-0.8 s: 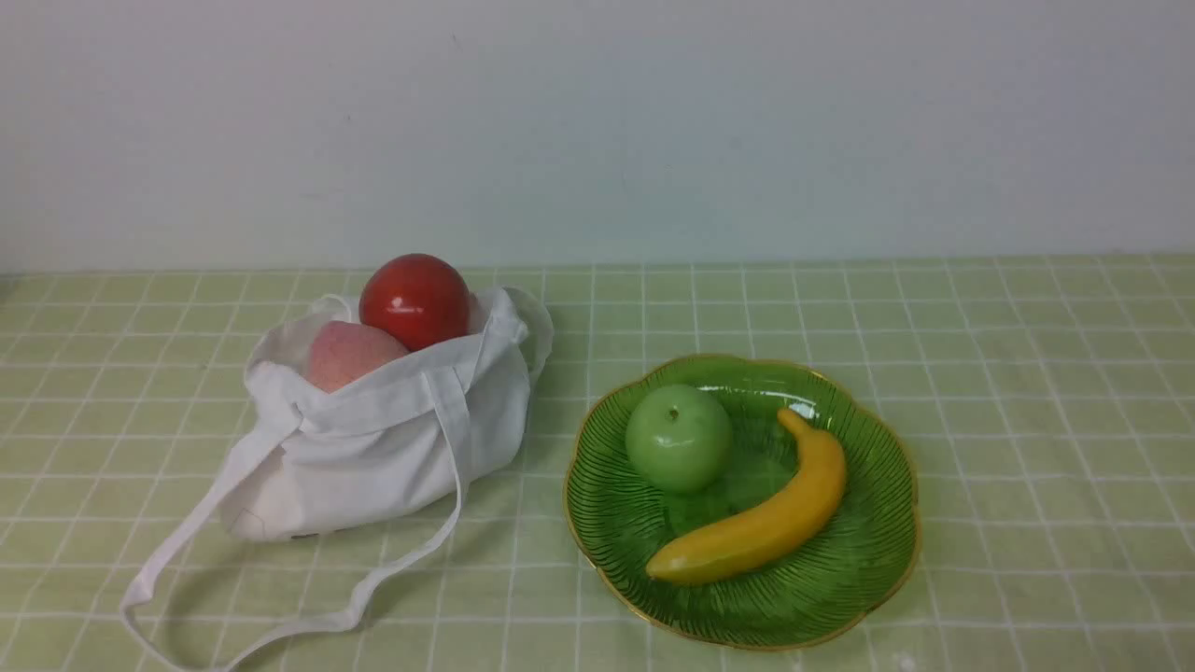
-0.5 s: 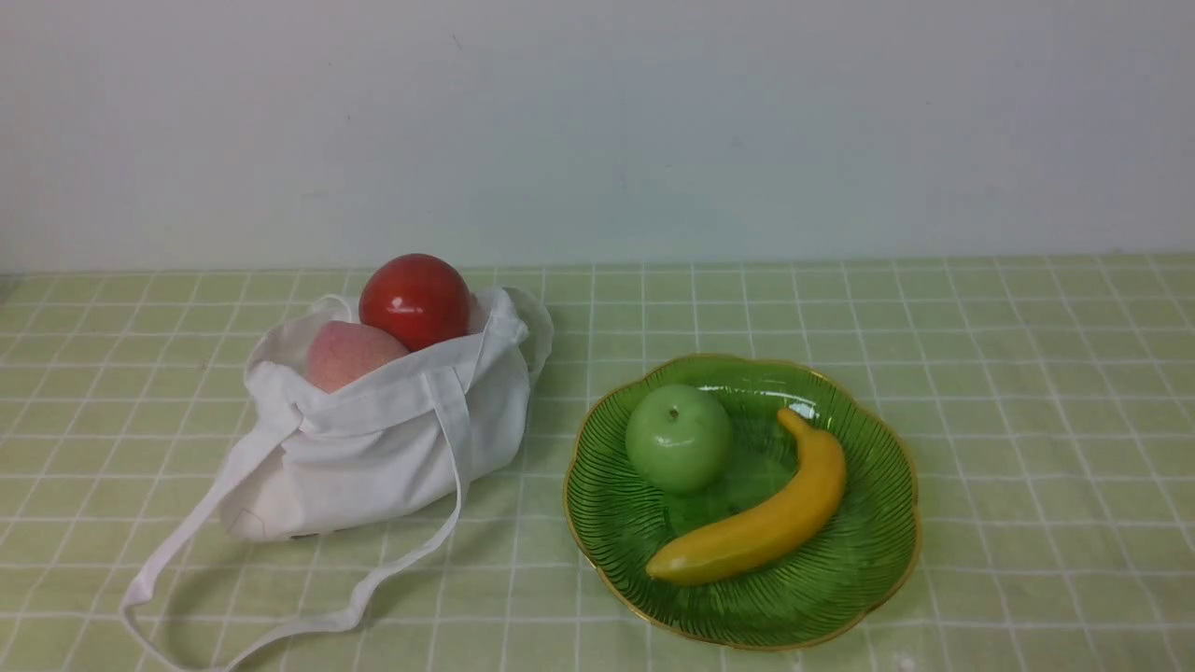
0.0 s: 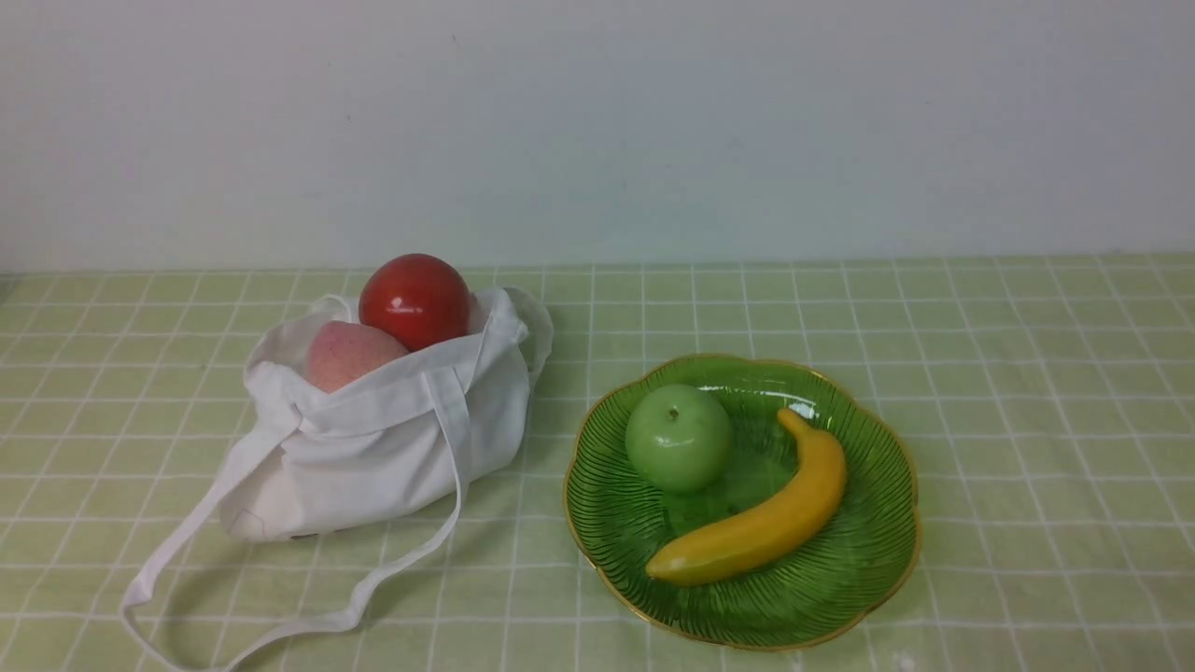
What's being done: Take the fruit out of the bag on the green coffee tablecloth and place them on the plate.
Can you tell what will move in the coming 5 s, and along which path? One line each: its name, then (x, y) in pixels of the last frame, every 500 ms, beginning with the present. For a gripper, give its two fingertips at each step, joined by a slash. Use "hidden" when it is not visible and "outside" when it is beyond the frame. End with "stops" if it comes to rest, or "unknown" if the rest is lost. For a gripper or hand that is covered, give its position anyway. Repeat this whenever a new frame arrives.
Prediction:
red apple: (415, 306) (415, 306) (415, 306) (415, 306) (415, 306) (415, 306) (415, 306) (449, 273) (483, 239) (517, 205) (803, 401)
robot's left gripper: outside (106, 652)/(106, 652) outside (173, 448)/(173, 448) (318, 294)/(318, 294) (369, 231)/(405, 240) (391, 245)/(468, 275) (382, 282)/(453, 313) (372, 246)/(442, 271) (496, 146)/(575, 165) (788, 340)/(861, 379)

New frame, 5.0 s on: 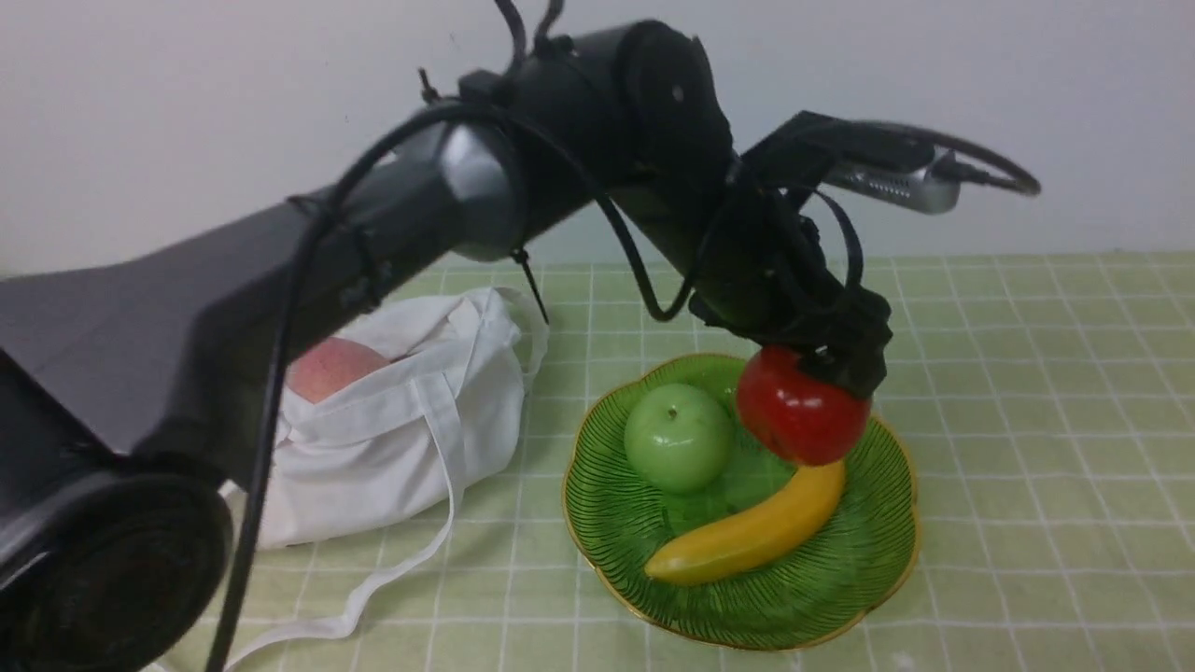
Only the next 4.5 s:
red apple: (803, 401) (758, 431) (754, 411) (745, 401) stops
green apple: (678, 437) (650, 433) stops
robot's left gripper: (788, 340)/(861, 379) (756, 371)/(822, 422) (753, 319)/(802, 350) (541, 2)/(541, 2) (100, 282)/(100, 282) outside (84, 625)/(84, 625) outside stops

